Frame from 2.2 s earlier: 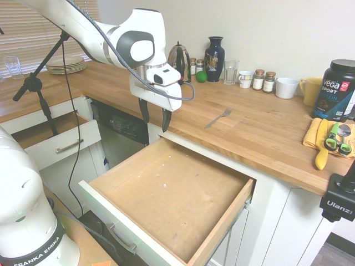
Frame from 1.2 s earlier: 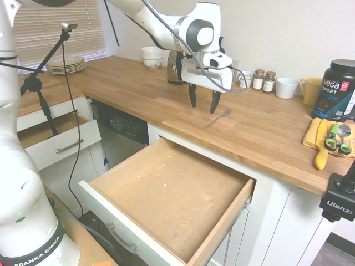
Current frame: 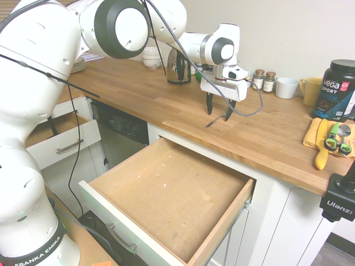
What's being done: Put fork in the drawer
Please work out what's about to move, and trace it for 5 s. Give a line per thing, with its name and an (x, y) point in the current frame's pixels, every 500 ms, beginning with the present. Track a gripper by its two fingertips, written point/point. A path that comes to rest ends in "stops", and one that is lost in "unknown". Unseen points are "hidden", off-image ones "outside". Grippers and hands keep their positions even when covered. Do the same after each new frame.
silver fork: (219, 117) (218, 117) (217, 117) (216, 114) (215, 106) (211, 113) stops
gripper: (227, 119)/(212, 113) (223, 118)/(213, 114) (220, 117)/(216, 115) (217, 114)/(217, 114) (220, 101)/(220, 101) (221, 94)/(221, 94) (223, 92)/(223, 92) (218, 100)/(218, 100) (219, 107)/(213, 105) (222, 113)/(208, 108) (221, 115)/(206, 109)

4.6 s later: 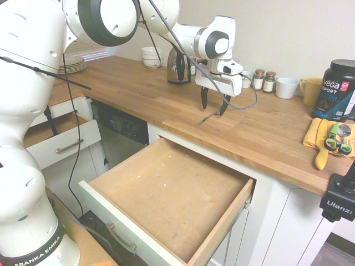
silver fork: (211, 115) (211, 115) (211, 115) (211, 115) (211, 116) (210, 116) (213, 109) (214, 105) (215, 101) (217, 98) (218, 93)
gripper: (222, 114)/(207, 108) (221, 115)/(206, 109) (221, 116)/(207, 110) (219, 116)/(209, 112) (216, 115)/(212, 114) (213, 115)/(213, 115) (216, 108)/(216, 108) (216, 105)/(216, 105) (218, 100)/(218, 100) (219, 98)/(219, 98) (221, 92)/(221, 92)

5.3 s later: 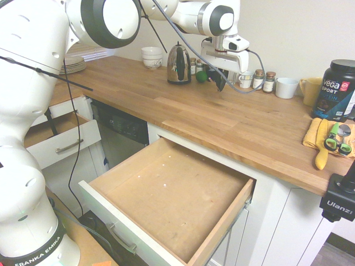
silver fork: (218, 90) (209, 92) (195, 99) (187, 108) (180, 117) (174, 133) (167, 154) (164, 173) (166, 185) (168, 188) (171, 188)
gripper: (221, 89)/(221, 89) (212, 91)/(212, 91) (199, 99)/(199, 99) (189, 109)/(189, 109) (183, 117)/(183, 117) (180, 129)/(180, 129) (171, 152)/(171, 152) (167, 175)/(167, 175) (169, 185)/(169, 185) (173, 188)/(173, 188) (174, 186)/(174, 186)

